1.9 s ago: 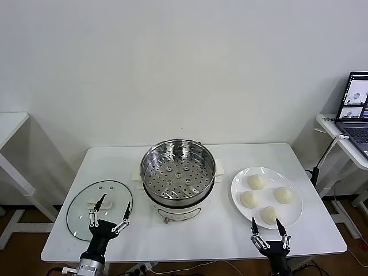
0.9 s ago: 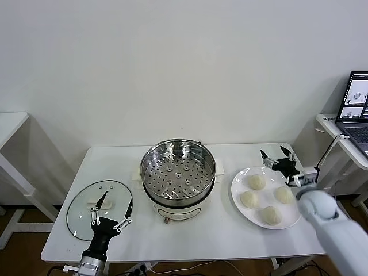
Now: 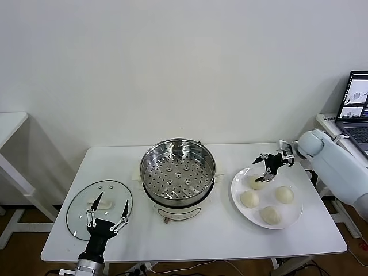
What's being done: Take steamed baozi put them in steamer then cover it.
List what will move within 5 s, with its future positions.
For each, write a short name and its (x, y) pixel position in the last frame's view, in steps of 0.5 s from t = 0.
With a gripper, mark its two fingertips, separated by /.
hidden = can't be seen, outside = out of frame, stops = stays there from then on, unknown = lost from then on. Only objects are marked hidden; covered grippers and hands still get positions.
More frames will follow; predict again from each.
white baozi: (256, 182) (256, 182) (256, 181) (252, 173) (239, 150) (217, 152) (195, 155) (177, 158) stops
robot's left gripper: (101, 194)/(128, 202) (100, 195)/(126, 202) (98, 194)/(125, 201) (98, 193)/(125, 200) (99, 192)/(126, 199) (102, 191)/(129, 198) (101, 190)/(129, 198) (99, 190)/(126, 197) (97, 189)/(125, 196) (99, 187)/(127, 194) (102, 187)/(130, 194)
robot's right gripper: (258, 167)/(260, 184) (259, 173)/(265, 190) (257, 174)/(263, 189) (256, 163)/(263, 177) (225, 130)/(238, 142) (186, 136)/(204, 141) (174, 150)/(192, 153) (171, 158)/(190, 159) (173, 152)/(194, 155) (216, 140)/(231, 156) (252, 172)/(262, 190)

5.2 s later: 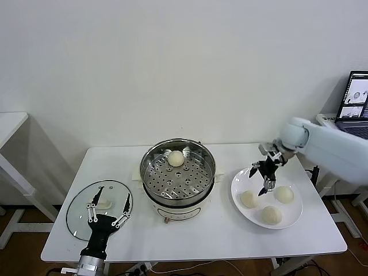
white baozi: (250, 199) (249, 199) (249, 198) (250, 187) (230, 159) (194, 154) (170, 164) (163, 173) (162, 176) stops
robot's left gripper: (102, 188)/(129, 195) (100, 189)/(128, 197) (99, 190)/(126, 197) (95, 185)/(123, 192) (94, 181)/(123, 189) (95, 181)/(123, 188) (92, 181)/(121, 187) (91, 181)/(119, 187) (90, 181)/(118, 187) (94, 181)/(122, 188) (97, 183)/(125, 190)
robot's right gripper: (254, 180)/(262, 199) (249, 188)/(255, 206) (247, 193)/(253, 208) (249, 179)/(255, 194) (226, 150)/(235, 164) (187, 150)/(196, 164) (167, 161)/(176, 174) (160, 169)/(169, 182) (160, 169)/(172, 185) (201, 151)/(214, 169) (261, 180)/(273, 199)

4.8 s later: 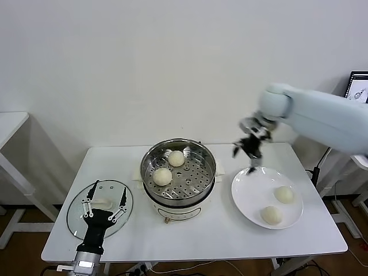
white baozi: (271, 215) (271, 215) (266, 205) (262, 194) (257, 183) (216, 164) (194, 168) (186, 183) (184, 186) stops
robot's right gripper: (244, 163)/(257, 181) (270, 197)/(281, 217) (270, 205)/(281, 224) (269, 206)/(277, 222) (253, 173)/(264, 187) (207, 146)/(224, 155) (184, 172)/(203, 171) (181, 186)/(199, 181) (177, 188)/(198, 183) (191, 164)/(214, 164) (257, 149)/(272, 165)

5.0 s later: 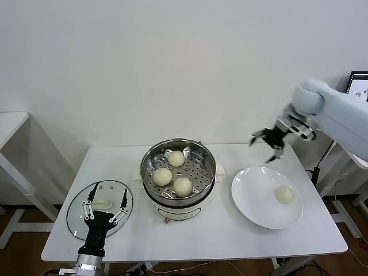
white baozi: (284, 194) (284, 194) (284, 194) (284, 193) (272, 168) (223, 149) (200, 159) (199, 162) (198, 166) stops
robot's left gripper: (97, 184)/(126, 191) (96, 185)/(125, 192) (95, 186)/(123, 192) (92, 185)/(121, 191) (94, 182)/(123, 189) (93, 181)/(122, 187) (90, 181)/(120, 187) (88, 180)/(118, 186) (88, 179)/(118, 185) (88, 178)/(118, 184) (85, 175)/(115, 181)
robot's right gripper: (257, 149)/(272, 165) (285, 174)/(293, 192) (286, 185)/(291, 203) (285, 188)/(289, 202) (270, 162)/(276, 175) (222, 144)/(230, 157) (200, 154)/(208, 167) (197, 161)/(206, 173) (196, 159)/(207, 175) (188, 149)/(198, 167) (195, 101)/(189, 124)

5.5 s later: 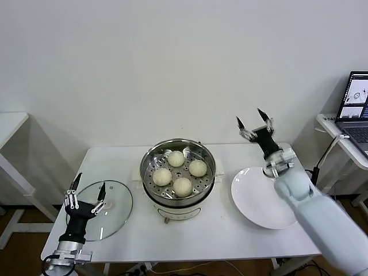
glass lid with white handle: (99, 210) (99, 210) (99, 210) (99, 210) (99, 210) (99, 210) (97, 209) (80, 180) (119, 155) (167, 159) (183, 165)
robot's left gripper: (81, 174)/(106, 183) (82, 191)/(95, 203) (88, 198)/(97, 210) (92, 193)/(99, 204) (93, 189)/(99, 199) (94, 189)/(99, 198) (97, 193)/(98, 196) (76, 172)/(77, 173) (96, 132)/(98, 134) (161, 137)/(162, 139) (179, 143)/(179, 145)
robot's right gripper: (262, 111)/(240, 119) (280, 158)/(258, 158) (280, 175)/(258, 174) (279, 180)/(257, 179) (278, 181)/(256, 180) (278, 181)/(256, 180) (279, 179)/(256, 177) (279, 177)/(257, 176) (280, 177)/(258, 176) (284, 181)/(261, 179) (284, 182)/(261, 180)

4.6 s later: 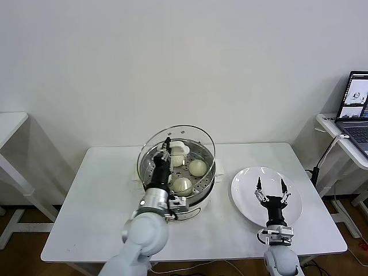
glass lid with white handle: (177, 160) (185, 166) (183, 166) (180, 167) stops
robot's left gripper: (166, 138)/(167, 140) (180, 144)/(181, 147) (181, 145)/(181, 147) (179, 145)/(180, 148) (177, 148)/(177, 150) (178, 148)/(178, 150) (178, 148)/(178, 153) (176, 147)/(177, 159) (163, 147)/(169, 165) (115, 152)/(137, 166) (83, 173)/(109, 179)
robot's right gripper: (284, 181)/(261, 179) (284, 182)/(261, 180) (283, 182)/(260, 180) (283, 181)/(260, 180) (282, 181)/(260, 179) (282, 180)/(259, 179) (282, 180)/(260, 179) (282, 179)/(259, 178) (280, 180)/(257, 179) (276, 185)/(254, 183) (272, 192)/(250, 190)

